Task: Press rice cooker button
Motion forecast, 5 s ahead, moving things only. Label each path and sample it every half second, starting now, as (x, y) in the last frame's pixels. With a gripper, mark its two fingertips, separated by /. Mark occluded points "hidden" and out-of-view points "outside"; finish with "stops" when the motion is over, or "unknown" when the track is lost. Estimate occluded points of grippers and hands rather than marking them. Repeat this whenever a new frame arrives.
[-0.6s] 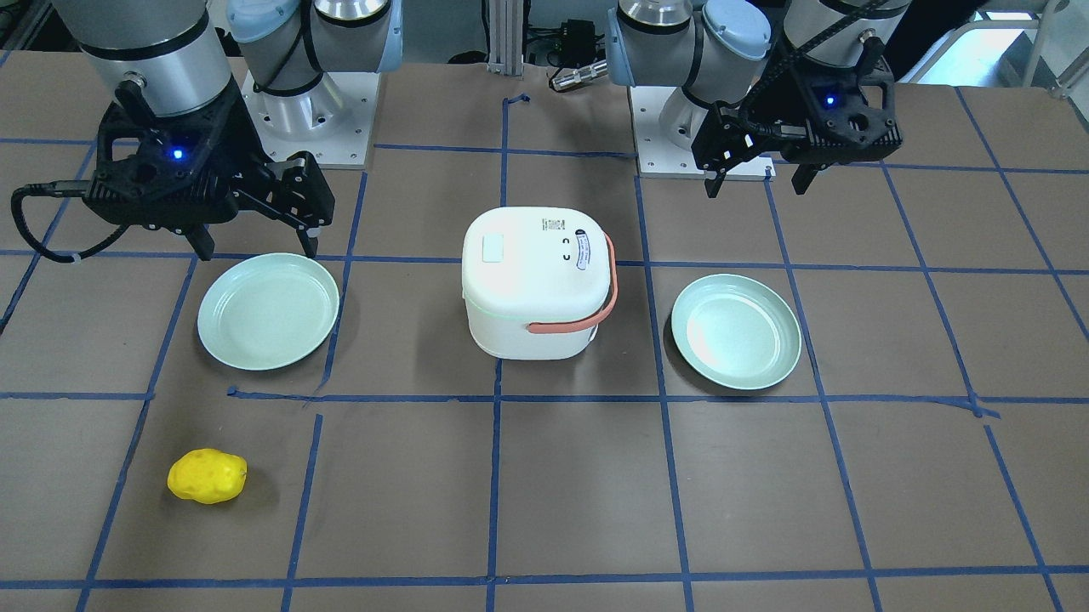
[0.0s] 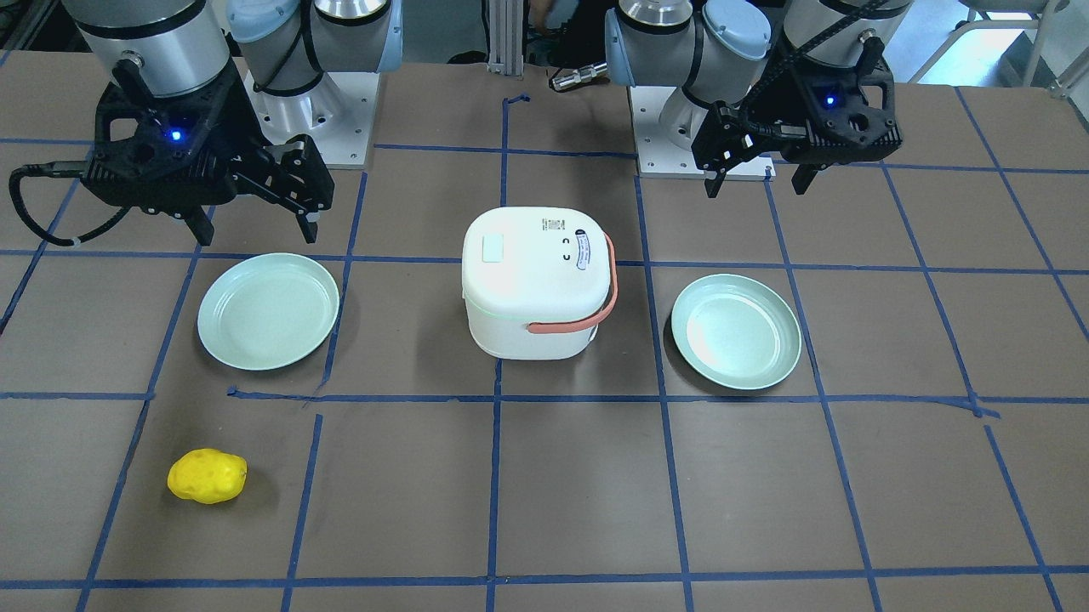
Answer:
white rice cooker lid: (536, 258) (536, 258) (536, 258) (536, 258) (536, 258) (536, 258) (536, 258) (536, 258) (536, 258) (559, 245) (584, 230)
robot's right gripper: (308, 238)/(212, 238) (311, 236)/(216, 237) (311, 237)/(218, 238) (321, 238)/(260, 241) (377, 238)/(370, 239) (451, 238)/(447, 238) (479, 255)/(474, 255) (484, 256)/(480, 256) (484, 256)/(478, 256) (484, 227)/(440, 227) (406, 224)/(318, 221)

